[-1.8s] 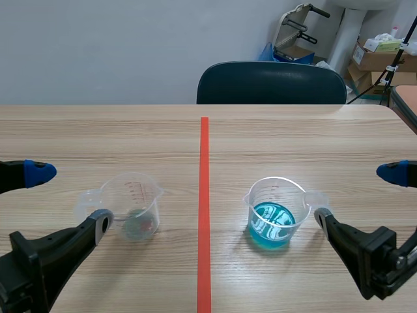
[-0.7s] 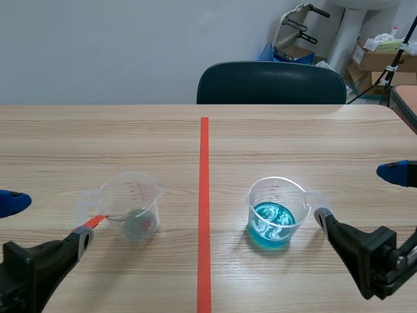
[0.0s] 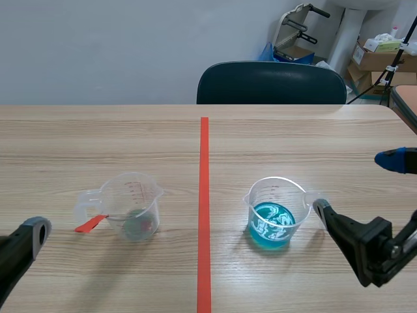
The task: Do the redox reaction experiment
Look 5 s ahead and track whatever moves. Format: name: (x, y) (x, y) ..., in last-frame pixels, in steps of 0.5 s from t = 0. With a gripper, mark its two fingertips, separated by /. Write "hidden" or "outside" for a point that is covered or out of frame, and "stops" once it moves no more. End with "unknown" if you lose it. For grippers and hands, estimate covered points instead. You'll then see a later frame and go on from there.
metal strip with red tab: (117, 218) (117, 218) (117, 218) (117, 218) (117, 218) (117, 218) (117, 213) (117, 209) (119, 193) (114, 155) (107, 127)
robot's right gripper: (324, 200)/(381, 157) (256, 189)/(301, 127) (184, 216)/(210, 137) (143, 243)/(155, 162) (97, 242)/(110, 160) (92, 229)/(106, 153) (96, 202)/(100, 179) (96, 191)/(96, 189) (102, 172)/(102, 171) (95, 113)/(95, 111) (83, 56)/(84, 54)

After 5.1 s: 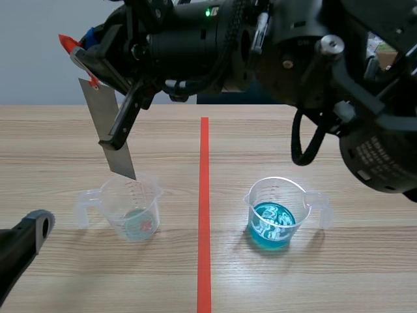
metal strip with red tab: (106, 122) (99, 107) (99, 98) stops
robot's right gripper: (81, 51)/(83, 49) (70, 10)/(71, 8) (67, 5)/(68, 3) stops

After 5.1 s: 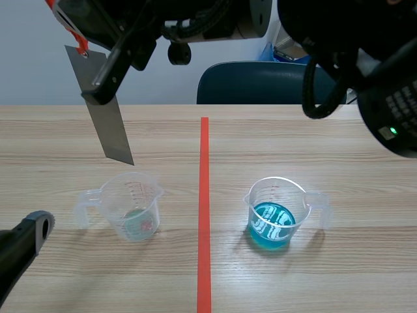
metal strip with red tab: (99, 99) (163, 87) (250, 106) (276, 119) (298, 129) stops
robot's right gripper: (67, 6)/(69, 5) (146, 10)/(147, 9) (253, 39)/(254, 37) (312, 56)/(312, 54) (314, 60)/(315, 58) stops

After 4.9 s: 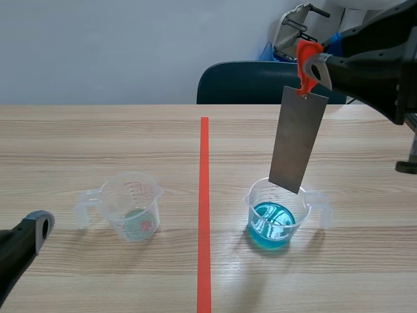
robot's left gripper: outside/(28, 209) outside/(28, 209) outside/(27, 193) (113, 188)/(113, 188) (204, 171)/(204, 171) (243, 180)/(243, 180) (241, 181)/(241, 181) (210, 220)/(215, 226) (166, 227)/(217, 273) (158, 221)/(214, 268) (158, 218)/(214, 264)

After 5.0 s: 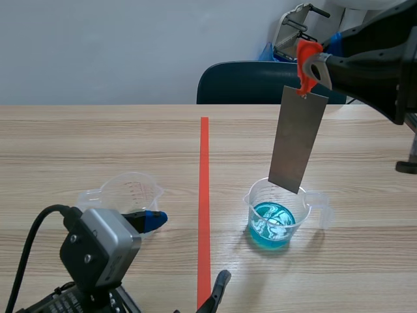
metal strip with red tab: (298, 128) (298, 129) (298, 130) (297, 129) (297, 128) (296, 127) (296, 131) (294, 144) (292, 175) (282, 189) (281, 189)
robot's right gripper: (314, 60)/(315, 59) (314, 60)/(315, 59) (313, 62)/(314, 60) (313, 60)/(314, 59) (313, 59)/(313, 57) (313, 59)/(313, 57) (310, 66)/(311, 65) (312, 68)/(313, 66) (307, 127)/(307, 126) (291, 156)/(292, 155) (293, 155)/(293, 154)

